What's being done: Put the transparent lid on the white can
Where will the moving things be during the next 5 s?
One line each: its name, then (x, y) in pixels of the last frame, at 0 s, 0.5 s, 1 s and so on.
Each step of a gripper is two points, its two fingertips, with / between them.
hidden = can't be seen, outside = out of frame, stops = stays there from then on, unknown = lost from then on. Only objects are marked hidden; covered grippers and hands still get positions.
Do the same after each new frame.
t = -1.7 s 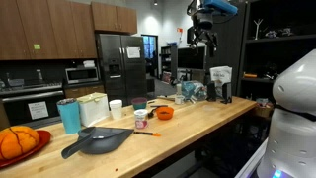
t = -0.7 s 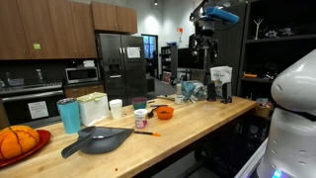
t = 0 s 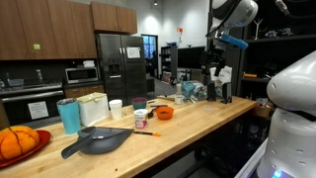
gripper: (215, 77)/(204, 75) (219, 82)/(209, 81) (225, 87)/(215, 85) (236, 90)/(227, 88) (234, 90)/(225, 89) (219, 93)/(210, 93) (208, 100)/(198, 101) (208, 102)/(197, 103) (209, 103)/(198, 104) (212, 104)/(202, 106) (217, 104)/(208, 107)

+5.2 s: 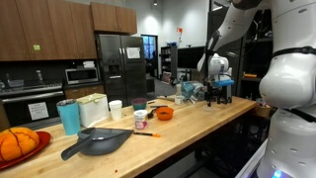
transparent round lid: (209, 108) (209, 108) (209, 108) (209, 108) (209, 108) (207, 107) (206, 107) (200, 103) (195, 98) (187, 99) (173, 98)
gripper: (219, 104)/(210, 107) (220, 104)/(214, 108) (219, 104)/(214, 108) (214, 107)/(208, 110) (210, 106)/(205, 108) (207, 105)/(206, 106) (207, 105)/(206, 105) (203, 100)/(202, 100) (198, 95)/(198, 95) (191, 97)/(191, 97) (176, 97)/(176, 97)

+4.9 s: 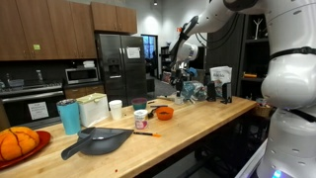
transparent round lid: (174, 98) (163, 96) (162, 96) (156, 98) (150, 101) (144, 103) (140, 105) (139, 105) (140, 104) (142, 104) (143, 107)
gripper: (178, 97)/(178, 97) (167, 97)/(166, 97) (166, 97)/(166, 97) (159, 99)/(159, 99) (152, 99)/(152, 99) (147, 101)/(147, 101) (143, 104)/(143, 103) (141, 106)/(141, 105) (143, 103)/(143, 102) (146, 103)/(146, 102) (147, 106)/(147, 105)

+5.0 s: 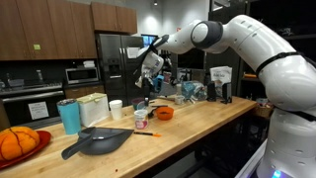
transparent round lid: (143, 107) (146, 117) (155, 123) (160, 126) (164, 128) (167, 130) stops
gripper: (147, 106)/(147, 105) (147, 108)/(147, 106) (147, 109)/(147, 103) (147, 107)/(147, 99) (149, 99)/(150, 92) (156, 100)/(158, 96) (164, 106)/(166, 102) (163, 109)/(166, 105) (170, 127)/(173, 124) (176, 133)/(181, 133) (174, 129)/(179, 133)

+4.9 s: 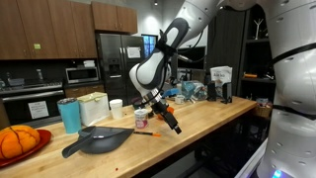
transparent round lid: (167, 130) (167, 130) (167, 130) (167, 130) (167, 130) (167, 130) (167, 131) (170, 130) (171, 125) (168, 119) (164, 113)
gripper: (174, 130)/(180, 133) (175, 128)/(180, 135) (173, 123)/(178, 131) (170, 126)/(174, 134) (169, 129)/(172, 135) (169, 131)/(170, 133) (169, 133)/(169, 133) (173, 135)/(174, 135) (177, 128)/(177, 128) (174, 122)/(174, 122) (166, 114)/(166, 114)

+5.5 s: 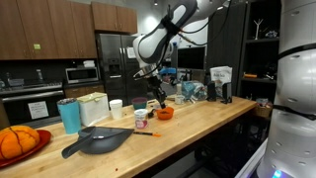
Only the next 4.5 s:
transparent round lid: (159, 106) (152, 109) (141, 112) (139, 112) (138, 112) stops
gripper: (164, 109)/(164, 109) (159, 110)/(159, 110) (147, 114)/(147, 114) (142, 114)/(142, 114) (142, 114)/(142, 114) (142, 113)/(142, 113) (140, 113)/(140, 113) stops

